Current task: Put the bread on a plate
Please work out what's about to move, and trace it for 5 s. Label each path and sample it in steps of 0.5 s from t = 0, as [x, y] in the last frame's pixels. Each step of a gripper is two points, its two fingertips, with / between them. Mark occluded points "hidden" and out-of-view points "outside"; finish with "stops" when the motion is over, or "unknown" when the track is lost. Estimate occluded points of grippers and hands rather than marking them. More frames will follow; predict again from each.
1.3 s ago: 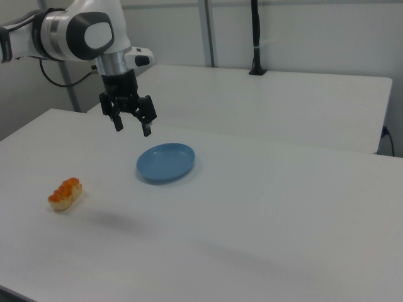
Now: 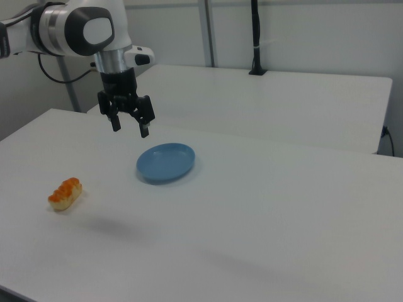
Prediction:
orange-topped bread roll: [65, 194] [65, 194] [65, 194] [65, 194] [66, 194] [71, 189] [75, 185] [110, 165] [136, 156] [150, 159] [164, 161]
gripper: [145, 136]/[120, 131] [142, 136]/[116, 132] [129, 144]/[103, 141] [88, 158]/[62, 157] [72, 175]/[47, 175] [80, 199]/[57, 199] [81, 190]/[72, 190] [124, 161]/[116, 160] [157, 149]/[148, 147] [171, 153]/[153, 149] [169, 146]/[149, 141]

